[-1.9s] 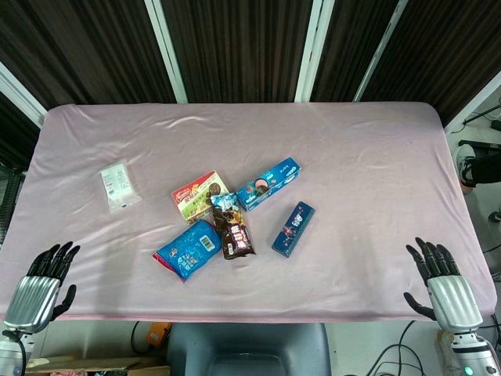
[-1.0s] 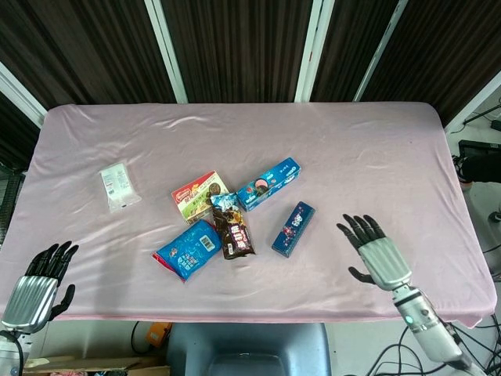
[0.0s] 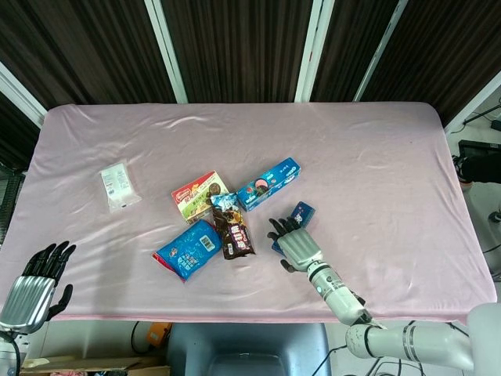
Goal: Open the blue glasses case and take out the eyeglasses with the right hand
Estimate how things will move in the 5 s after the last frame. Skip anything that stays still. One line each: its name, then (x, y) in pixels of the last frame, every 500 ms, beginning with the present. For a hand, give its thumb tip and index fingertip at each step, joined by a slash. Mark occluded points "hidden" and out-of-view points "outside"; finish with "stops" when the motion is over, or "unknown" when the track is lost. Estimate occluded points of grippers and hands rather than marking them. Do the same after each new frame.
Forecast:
blue glasses case: (294, 230) (299, 230) stops
right robot hand: (282, 261)/(268, 235) (302, 269)/(288, 243) (325, 273)/(310, 248) (343, 268)/(330, 241) (349, 256)/(334, 227) (334, 238)/(324, 212) (328, 238)/(317, 214) (324, 236)/(314, 213) (323, 234)/(313, 210) (319, 228)/(312, 210) (317, 226)/(312, 210)

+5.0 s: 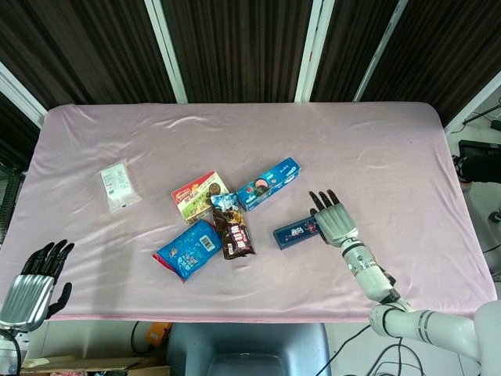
blue glasses case: (302, 231) (301, 232) (299, 224) (297, 222) (297, 223) (296, 224) (295, 242) (311, 257) (328, 254) stops
wire-rimmed eyeglasses: hidden hidden (303, 233) (303, 233) (303, 233) (304, 235) (307, 245) (320, 250) (326, 241) stops
right robot hand: (317, 226)/(312, 210) (315, 224)/(309, 208) (305, 208)/(298, 186) (303, 222)/(290, 186) (309, 255)/(292, 224) (301, 268)/(283, 237) (322, 289)/(302, 261) (356, 291)/(335, 263) (361, 262)/(348, 237) (354, 251)/(341, 220) (333, 239)/(325, 214)

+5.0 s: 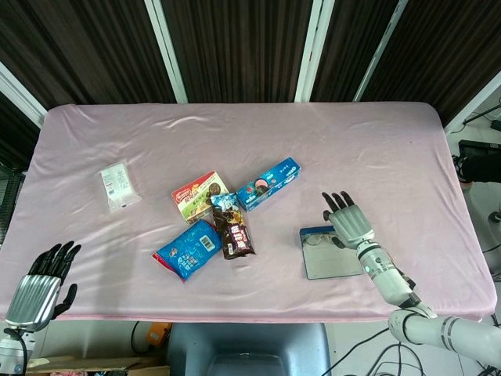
blue glasses case: (330, 251) (330, 251) (331, 252) (331, 253) (325, 246) (326, 243) (333, 239) (357, 222) (361, 220) stops
wire-rimmed eyeglasses: (326, 239) (326, 239) (327, 239) (327, 240) (320, 233) (321, 237) (323, 266) (324, 272) stops
right robot hand: (333, 239)/(325, 214) (332, 236)/(325, 216) (331, 236)/(325, 217) (332, 236)/(325, 217) (324, 229)/(319, 211) (323, 229)/(317, 215) (330, 226)/(325, 212) (352, 210)/(347, 194) (344, 222)/(336, 195) (337, 251)/(328, 228) (331, 271)/(325, 255)

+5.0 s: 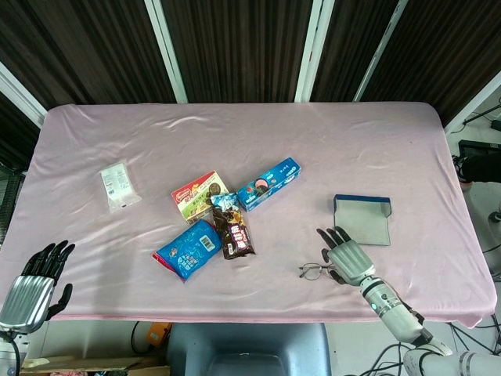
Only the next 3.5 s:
wire-rimmed eyeglasses: (324, 272) (324, 271) (326, 273) (297, 266) (270, 266) (255, 271) stops
right robot hand: (331, 271)/(325, 255) (326, 273)/(322, 262) (326, 273)/(322, 263) (297, 268)/(292, 259) (270, 266)/(264, 257) (265, 268)/(253, 247) (317, 272)/(300, 233) (406, 289)/(402, 244)

